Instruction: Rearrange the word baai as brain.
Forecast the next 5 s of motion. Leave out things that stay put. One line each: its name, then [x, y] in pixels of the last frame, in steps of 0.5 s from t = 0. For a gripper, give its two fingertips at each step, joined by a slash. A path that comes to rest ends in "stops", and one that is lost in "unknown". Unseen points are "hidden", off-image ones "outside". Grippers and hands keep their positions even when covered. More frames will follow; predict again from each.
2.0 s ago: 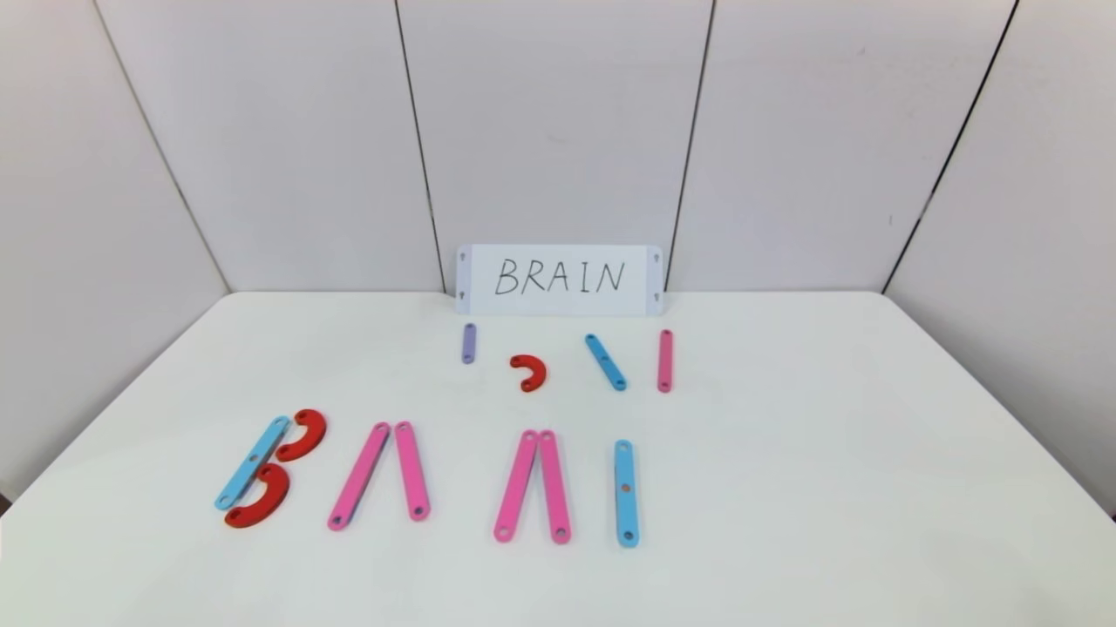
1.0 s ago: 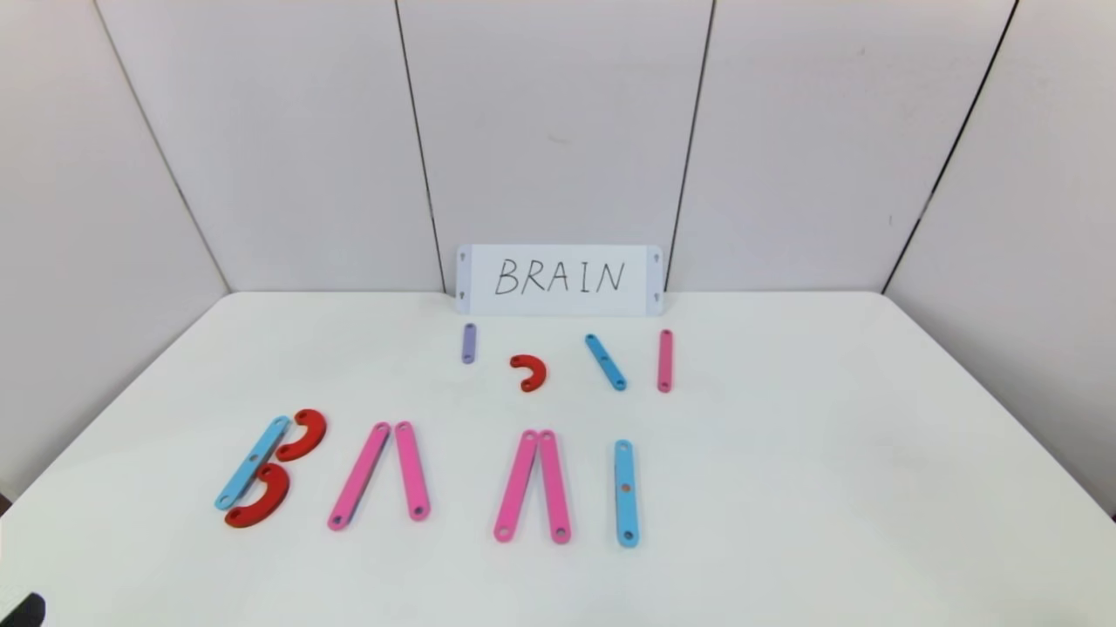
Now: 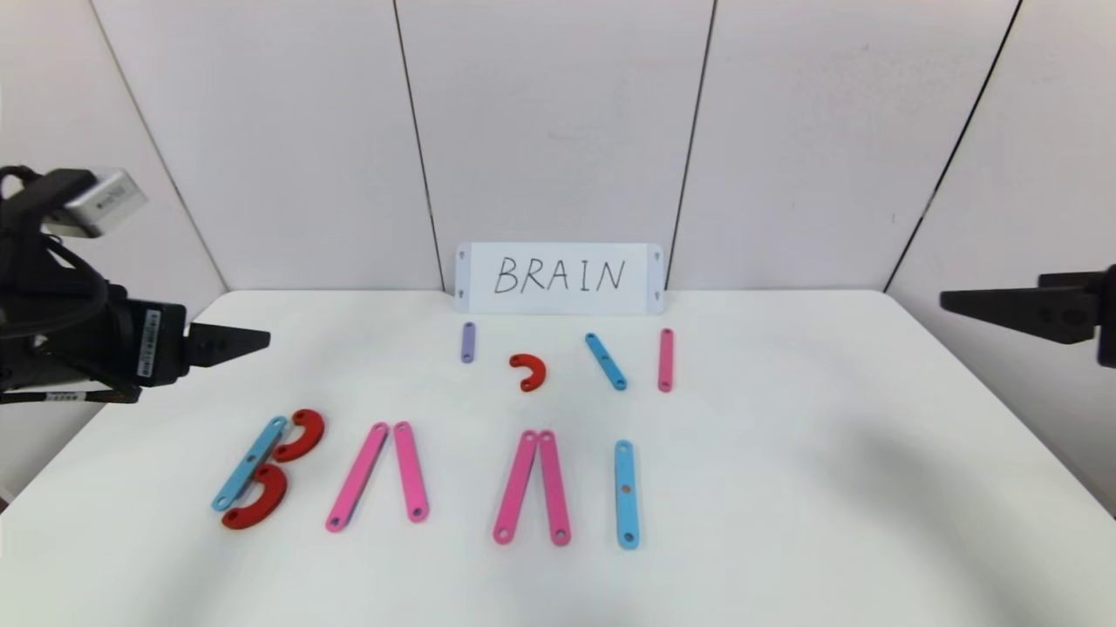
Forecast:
pink strip with blue underside: [359, 475] [359, 475] [359, 475] [359, 475] [359, 475] [356, 462] [352, 445] [348, 427] [346, 356] [355, 351] [352, 361]
robot's left gripper: [158, 327]/[256, 337] [233, 383]/[311, 407] [255, 427]/[330, 457] [290, 451]/[362, 478] [308, 456]/[377, 480] [329, 466]/[366, 478] [342, 470]/[352, 474] [345, 441]/[355, 444] [340, 353]/[350, 354] [353, 348]/[362, 349] [351, 361]/[360, 362]
robot's right gripper: [965, 293]/[1059, 284] [843, 331]/[913, 320] [819, 346]/[886, 336] [815, 355]/[882, 345] [811, 359]/[878, 349] [809, 366]/[875, 353] stops

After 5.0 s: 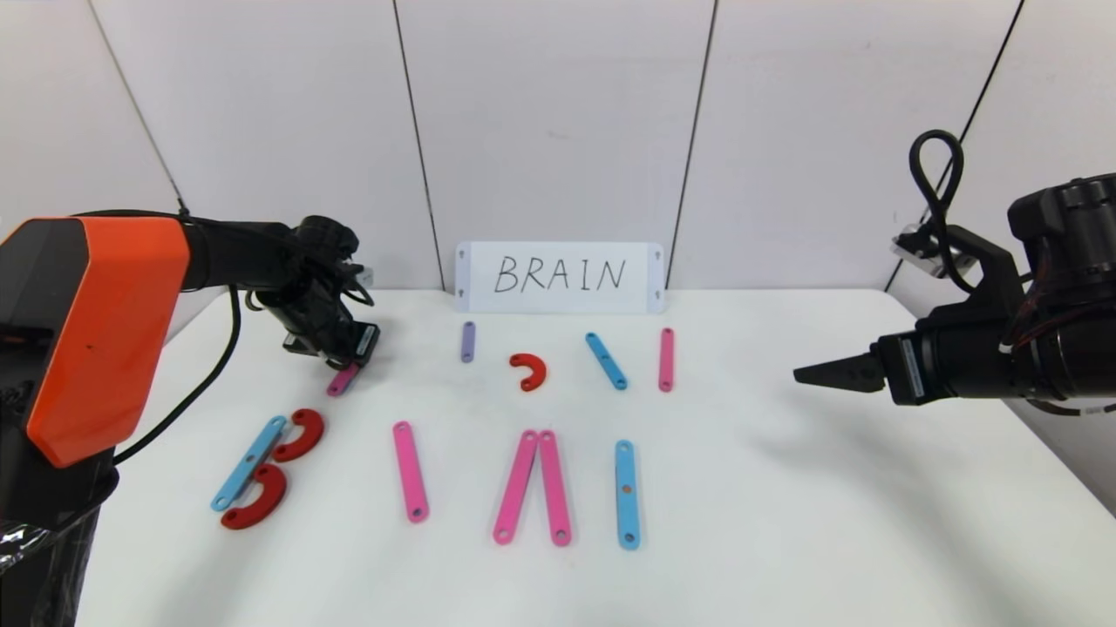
robot's left gripper: [351, 361]/[360, 362] [349, 356]/[358, 357] [337, 353]/[369, 358] [323, 350]/[384, 358] [313, 341]/[380, 342] [299, 369]/[379, 356] [313, 422]/[404, 402] [341, 454]/[432, 426] [357, 473]/[445, 446] [360, 481]/[446, 456] [367, 479]/[445, 457]
robot's right gripper: [808, 371]/[873, 358] [807, 375]/[873, 361] [808, 376]/[873, 361] [808, 376]/[873, 361] [807, 377]/[873, 362] [809, 344]/[874, 333] [810, 342]/[866, 333] [815, 344]/[867, 335] [815, 349]/[867, 340] stops

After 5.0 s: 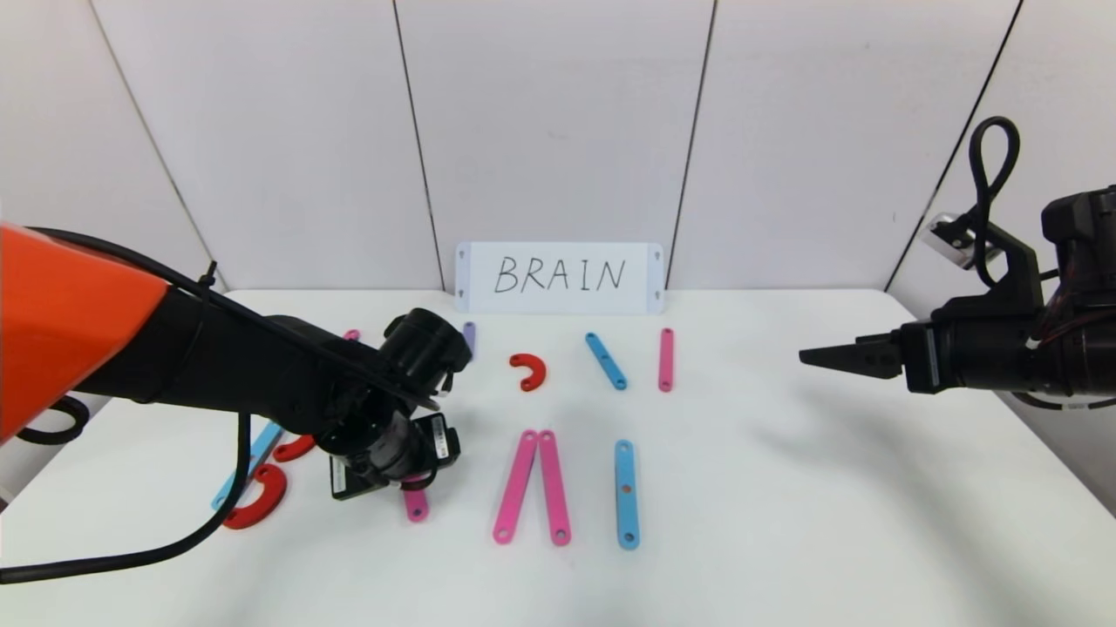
pink strip: [412, 470] [410, 474] [408, 474] [420, 424] [466, 357] [527, 366] [558, 373] [565, 376] stops
robot's left gripper: [367, 479]/[445, 457] [397, 472]/[417, 467] [399, 471]/[412, 468] [409, 424]/[421, 421] [456, 351]/[468, 349] [518, 355]/[529, 354] [556, 362]/[566, 361] [561, 373]/[571, 372] [547, 375]/[591, 370] [538, 366]/[605, 359] [498, 331]/[567, 324]
robot's right gripper: [815, 353]/[868, 343] [813, 358]/[865, 346] [811, 360]/[864, 348] [814, 357]/[867, 346] [819, 357]/[871, 347] [832, 352]/[886, 343] stops

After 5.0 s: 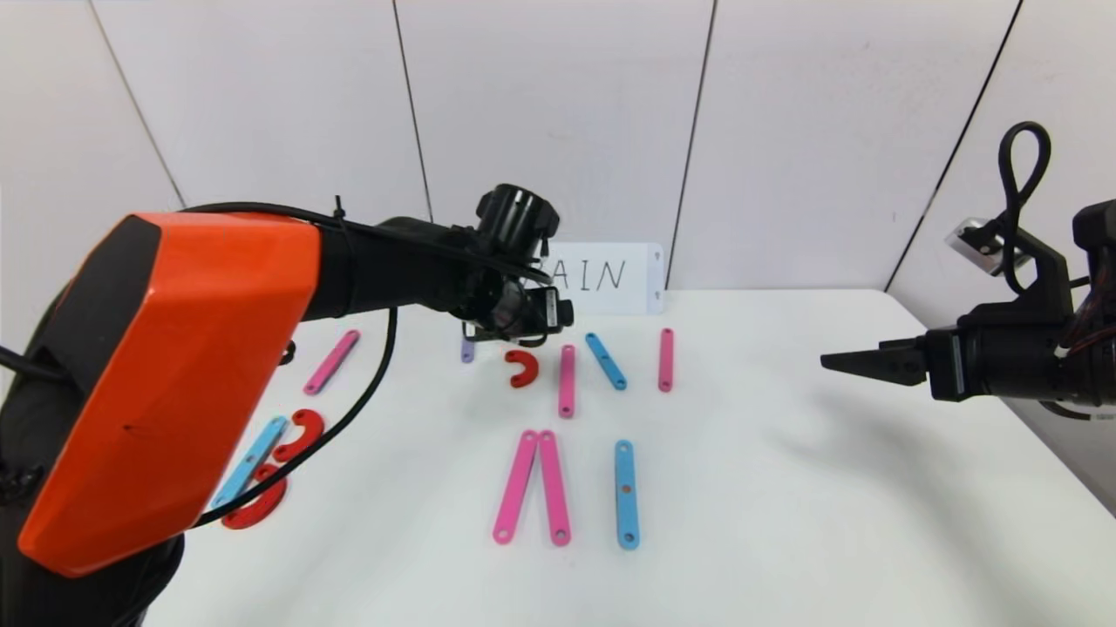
pink strip with blue underside: [331, 362] [331, 362] [331, 362] [331, 362] [331, 362] [331, 362] [321, 361] [319, 359] [333, 401] [344, 448] [353, 476]
robot's left gripper: [498, 331]/[567, 324] [423, 321]/[501, 317] [329, 299]/[402, 306] [285, 316]/[353, 323] [287, 343]/[351, 347] [296, 359]/[348, 361] [317, 363]/[328, 363] [315, 361]/[325, 361] [331, 391]/[342, 390] [334, 462]/[346, 462] [348, 478]/[360, 478]
robot's right gripper: [836, 358]/[890, 348] [832, 357]/[886, 347] [826, 363]/[879, 353] [825, 365]/[878, 356] [823, 369]/[876, 359] [820, 372]/[873, 362] [820, 374]/[872, 363] [819, 375]/[871, 364] [816, 377]/[868, 367] stops

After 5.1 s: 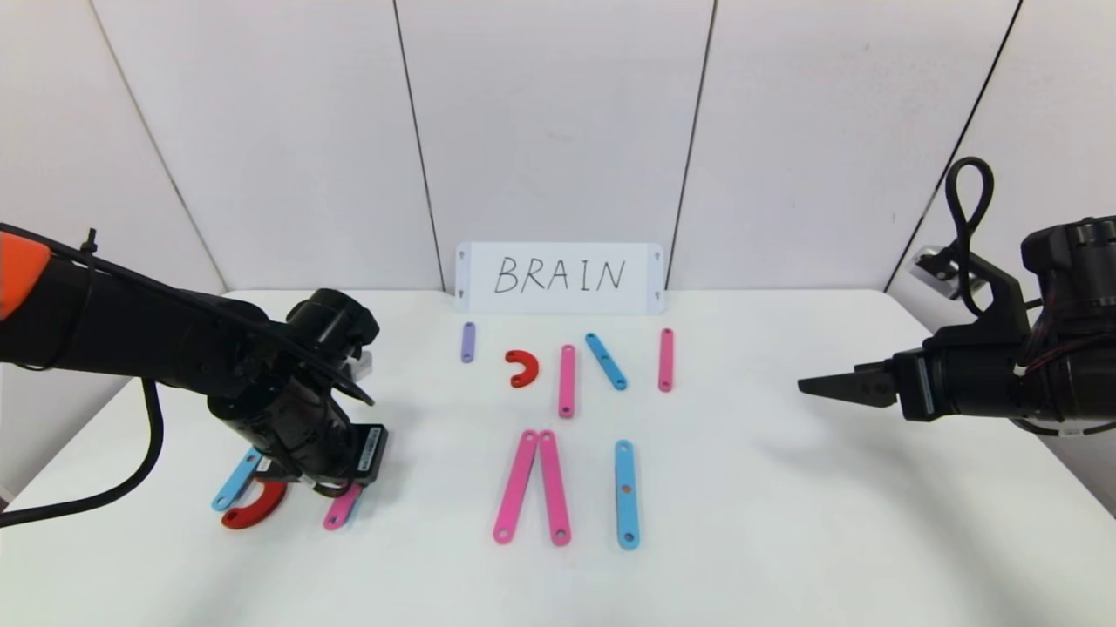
robot's left gripper: [348, 478]/[361, 478] [327, 478]/[379, 479] [324, 448]/[406, 449] [363, 376]/[443, 381] [424, 357]/[499, 361] [468, 357]/[537, 358] [481, 360]/[547, 354] [484, 366]/[546, 359] [507, 366]/[526, 364] stops

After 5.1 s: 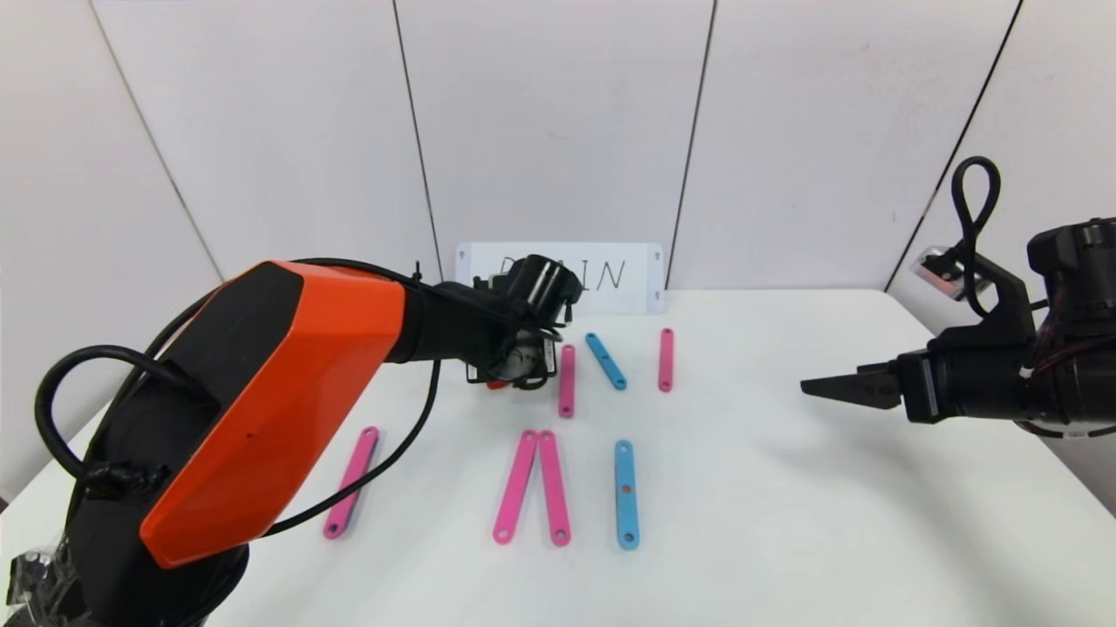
red curved piece: [502, 369] [386, 366] stops
robot's left gripper: [507, 360]/[516, 360] [493, 367]/[495, 367] [476, 370]/[477, 371] [447, 358]/[454, 358] [373, 338]/[429, 334] [353, 346]/[420, 336] [356, 362]/[421, 346] [357, 363]/[419, 346] [375, 359]/[400, 353] [382, 360]/[391, 357] [375, 356]/[385, 354]

